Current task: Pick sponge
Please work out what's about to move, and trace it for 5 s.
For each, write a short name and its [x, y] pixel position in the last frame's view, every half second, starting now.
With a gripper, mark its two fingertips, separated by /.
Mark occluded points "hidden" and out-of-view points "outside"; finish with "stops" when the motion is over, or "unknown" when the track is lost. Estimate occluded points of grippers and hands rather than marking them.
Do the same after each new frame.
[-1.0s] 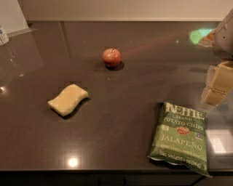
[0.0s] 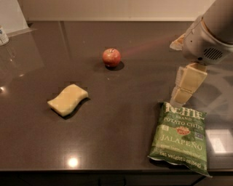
yellow sponge: [68, 100] [68, 100] [68, 100] [68, 100] [68, 100] [68, 100] [68, 100] [68, 99] [66, 96] [66, 94] [65, 85]
robot gripper: [175, 105]/[171, 47] [147, 106]/[145, 51] [123, 107]/[122, 56] [107, 108]/[106, 60] [95, 110]/[96, 64] [86, 111]/[89, 66] [81, 113]/[84, 69] [77, 112]/[80, 75] [74, 106]/[75, 85] [74, 101]/[74, 83] [74, 92]/[74, 74]

